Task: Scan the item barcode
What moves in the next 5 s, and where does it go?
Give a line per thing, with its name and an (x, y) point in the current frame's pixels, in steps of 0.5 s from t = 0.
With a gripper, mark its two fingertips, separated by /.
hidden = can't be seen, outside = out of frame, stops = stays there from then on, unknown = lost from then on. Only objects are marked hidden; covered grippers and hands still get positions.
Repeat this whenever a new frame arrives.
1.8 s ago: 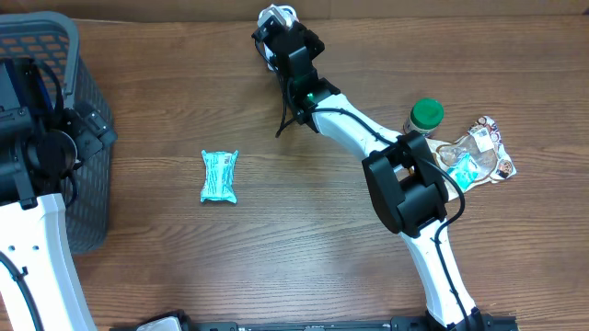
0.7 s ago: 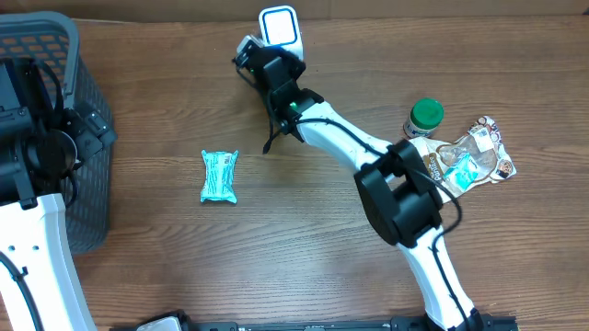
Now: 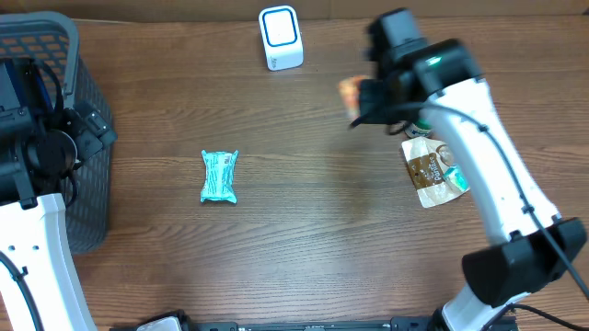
small orange packet: (353, 95) (458, 126) (446, 140) (446, 133) stops
teal wipes packet: (219, 177) (219, 177) (219, 177) (219, 177) (219, 177) (219, 177) (220, 179) (255, 182) (287, 188) (299, 193) (299, 193)
robot's right gripper: (377, 118)/(377, 118) (464, 147)/(464, 147) (450, 145)/(468, 155) (348, 130)/(370, 134) (245, 164)/(282, 166) (218, 191)/(241, 191) (228, 196)/(232, 196) (283, 201)/(294, 196) (305, 165)/(316, 158) (327, 173)/(338, 169) (335, 190)/(337, 190)

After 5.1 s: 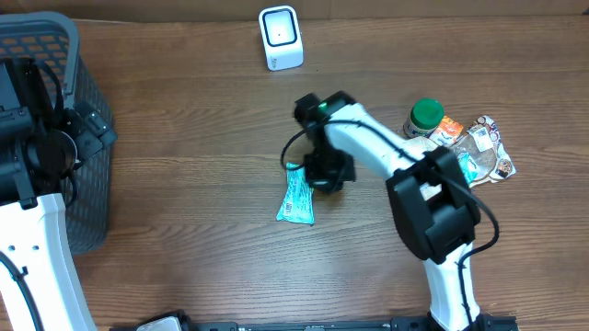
teal wipes packet: (299, 193) (279, 198) (259, 195) (256, 192) (254, 194) (248, 199) (243, 203) (272, 168) (309, 123) (320, 114) (304, 29)
robot's right gripper: (327, 193)/(329, 193) (298, 206)/(300, 206) (274, 202)/(279, 201) (279, 169)/(306, 162) (277, 168)/(298, 159) (267, 180)/(283, 173) (258, 200)/(262, 198) (280, 181)/(281, 181) (327, 122)/(328, 121) (339, 120)/(340, 119) (323, 26)/(324, 25)

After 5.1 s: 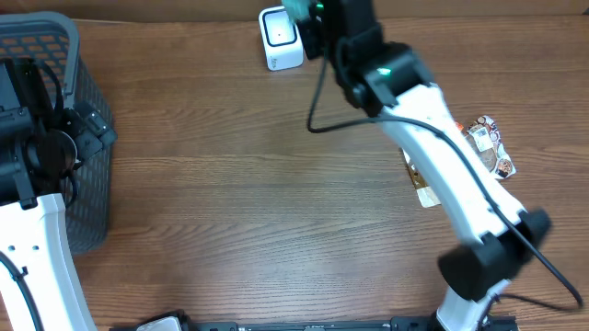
teal wipes packet: (300, 7) (295, 11) (290, 14) (289, 16) hidden (396, 103) (436, 143) (434, 143) (424, 154) stops
beige and brown snack pouch: (457, 163) (457, 163) (457, 163) (457, 163) (457, 163) (457, 163) (457, 163) (457, 169) (471, 174) stops
small teal tissue pack: hidden hidden hidden (462, 172) (462, 172) (462, 172) (462, 172) (466, 173) (486, 184) stops
robot's right gripper: (317, 6)/(319, 5) outside (295, 13)/(295, 12) (297, 13)/(297, 12) (299, 43)/(300, 42) (421, 110)/(423, 110) (453, 142)/(454, 142) (439, 133)/(489, 136) (423, 113)/(477, 116) (430, 162)/(492, 148) (432, 161)/(494, 146)

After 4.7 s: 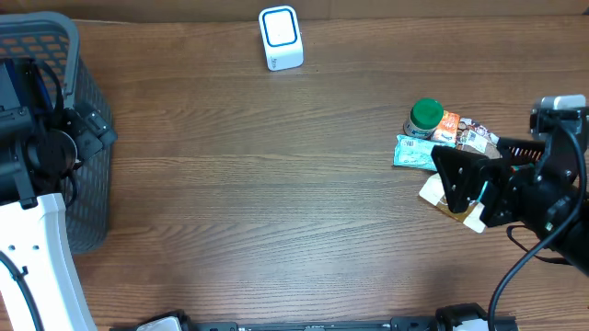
robot's left gripper: (42, 169)/(93, 129) (42, 169)/(93, 129) (42, 169)/(93, 129) (42, 169)/(93, 129) (42, 169)/(93, 129) (42, 169)/(93, 129) (42, 169)/(93, 129) (60, 162)/(115, 126) (83, 156)/(132, 126) (123, 176)/(169, 161) (144, 182)/(199, 186)
robot's right gripper: (429, 168)/(491, 153) (438, 142)/(504, 129) (444, 159)/(509, 145) (415, 181)/(468, 165) (402, 191)/(450, 177) (399, 195)/(444, 181) stops

